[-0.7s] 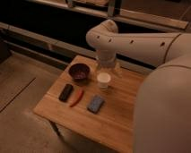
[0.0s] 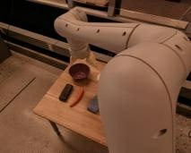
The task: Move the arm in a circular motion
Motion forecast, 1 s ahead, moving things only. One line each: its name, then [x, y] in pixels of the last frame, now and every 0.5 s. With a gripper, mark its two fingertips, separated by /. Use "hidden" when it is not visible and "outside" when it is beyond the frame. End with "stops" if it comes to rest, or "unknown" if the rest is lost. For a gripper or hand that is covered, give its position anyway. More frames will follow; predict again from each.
robot's right gripper: [73, 68]/[95, 68] [67, 85]/[89, 82] [79, 88]/[102, 89]

